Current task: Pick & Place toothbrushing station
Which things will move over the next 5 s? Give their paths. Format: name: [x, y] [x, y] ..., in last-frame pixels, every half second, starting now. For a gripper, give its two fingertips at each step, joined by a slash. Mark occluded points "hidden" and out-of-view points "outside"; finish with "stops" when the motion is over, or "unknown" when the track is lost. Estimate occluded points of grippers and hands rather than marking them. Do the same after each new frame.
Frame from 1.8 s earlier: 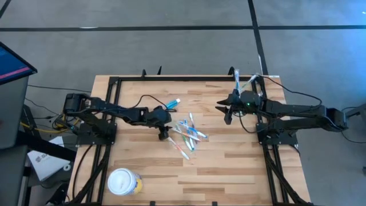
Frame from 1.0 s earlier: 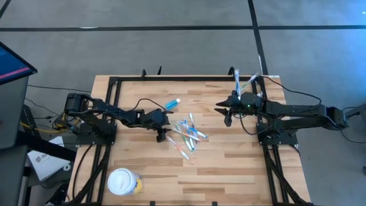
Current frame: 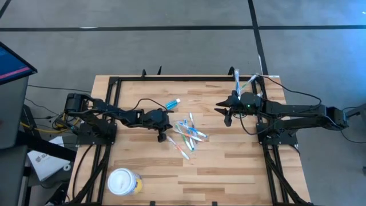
wrapped orange and white toothbrush: [187, 134] [186, 132] [187, 130] [193, 128] [200, 126] [201, 125] [201, 125] [200, 125] [201, 122] [202, 118] [206, 109]
robot's left gripper: [172, 127]/[172, 127] [174, 126]/[174, 126] [179, 122]/[179, 122] [192, 119]/[192, 119] [200, 116]/[200, 116] [200, 115]/[200, 115] [200, 115]/[200, 115] [200, 115]/[200, 115] [199, 113]/[200, 114] [194, 112]/[195, 114] [191, 116]/[191, 118]
robot's right gripper: [214, 109]/[216, 105] [213, 115]/[214, 110] [212, 120]/[212, 115] [211, 121]/[211, 116] [207, 123]/[207, 118] [205, 124]/[205, 119] [198, 125]/[198, 121] [195, 122]/[195, 122] [196, 122]/[196, 122] [198, 117]/[198, 117] [204, 105]/[204, 105]

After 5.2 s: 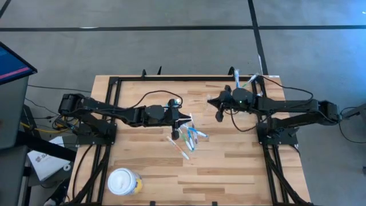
wrapped orange and white toothbrush: [208, 105] [220, 96] [229, 89] [239, 83] [244, 80] [244, 84] [243, 87] [242, 89] [241, 89] stops
robot's left gripper: [191, 117]/[191, 120] [191, 123]/[191, 125] [191, 123]/[191, 125] [191, 123]/[191, 125] [190, 123]/[190, 125] [190, 123]/[190, 125] [190, 123]/[190, 125] [190, 123]/[190, 125] [190, 123]/[190, 125] [189, 124]/[189, 126] [181, 124]/[181, 126]
robot's right gripper: [208, 101]/[208, 101] [220, 93]/[220, 93] [234, 85]/[234, 85] [243, 79]/[243, 79] [245, 79]/[245, 79] [243, 84]/[243, 84] [243, 87]/[243, 87] [243, 87]/[243, 87] [241, 86]/[245, 85] [237, 88]/[240, 86] [230, 94]/[233, 92]

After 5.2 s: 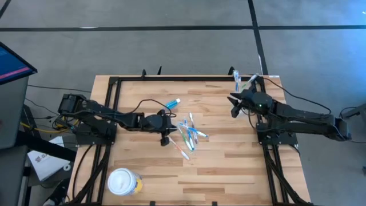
wrapped orange and white toothbrush: [178, 148] [178, 148] [178, 146] [177, 146] [177, 146] [178, 147] [180, 150] [182, 152] [184, 154] stops
robot's left gripper: [176, 128]/[177, 130] [170, 136]/[170, 138] [167, 133]/[167, 138] [168, 131]/[168, 137] [166, 131]/[166, 137] [166, 132]/[166, 137] [168, 135]/[168, 138] [170, 139]/[170, 139] [170, 139]/[169, 143] [170, 141]/[169, 145] [172, 142]/[171, 146]
robot's right gripper: [227, 97]/[230, 94] [224, 105]/[226, 101] [223, 106]/[225, 103] [223, 106]/[225, 103] [223, 106]/[225, 103] [223, 106]/[225, 103] [223, 106]/[225, 103] [222, 108]/[224, 104] [219, 108]/[220, 104] stops

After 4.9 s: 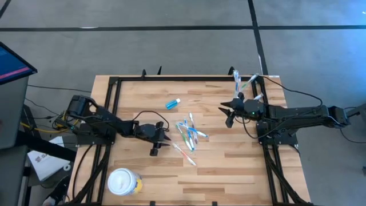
wrapped orange and white toothbrush: [184, 154] [189, 158] [190, 158] [190, 157] [186, 146] [188, 135] [198, 129] [204, 127] [206, 127] [207, 125] [208, 123]
robot's left gripper: [171, 141]/[170, 145] [176, 144]/[175, 148] [177, 145]/[176, 149] [176, 148]/[176, 148] [178, 136]/[178, 136] [183, 126]/[183, 126] [195, 119]/[195, 119] [205, 117]/[205, 117] stops
robot's right gripper: [218, 108]/[220, 104] [218, 108]/[220, 104] [218, 108]/[220, 104] [218, 108]/[220, 104] [218, 109]/[219, 105] [214, 116]/[214, 112] [209, 122]/[208, 118] [209, 126]/[208, 122] [209, 124]/[208, 120] [206, 123]/[205, 119] [205, 121]/[205, 121]

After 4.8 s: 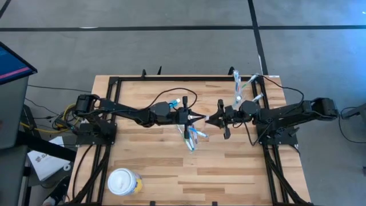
wrapped orange and white toothbrush: [206, 125] [210, 119] [214, 114] [225, 107] [238, 99] [246, 95] [241, 101] stops
robot's left gripper: [206, 117]/[206, 117] [205, 114]/[206, 114] [202, 115]/[202, 117] [198, 120]/[198, 122] [196, 123]/[197, 125] stops
robot's right gripper: [205, 121]/[205, 120] [205, 121]/[205, 121] [212, 113]/[212, 113] [225, 105]/[225, 105] [240, 96]/[240, 96] [247, 93]/[247, 93] [244, 97]/[244, 97] [242, 100]/[242, 100] [242, 101]/[243, 101] [241, 101]/[242, 101] [241, 100]/[244, 98]

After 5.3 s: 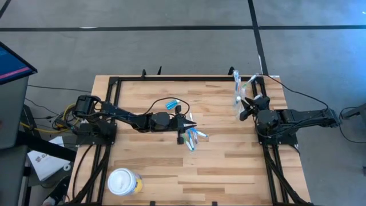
wrapped green and white toothbrush: [184, 137] [184, 137] [184, 137] [184, 137] [184, 137] [185, 137] [186, 137] [183, 142] [180, 146] stops
robot's left gripper: [196, 123]/[196, 125] [195, 122]/[195, 123] [189, 130]/[189, 133] [181, 133]/[181, 136] [181, 130]/[181, 135] [183, 131]/[182, 136] [184, 131]/[183, 136] [180, 138]/[179, 143] [177, 140]/[176, 145] [174, 137]/[172, 141] [173, 138]/[172, 140]
robot's right gripper: [242, 100]/[245, 98] [235, 106]/[237, 103] [228, 113]/[230, 109] [226, 114]/[227, 110] stops

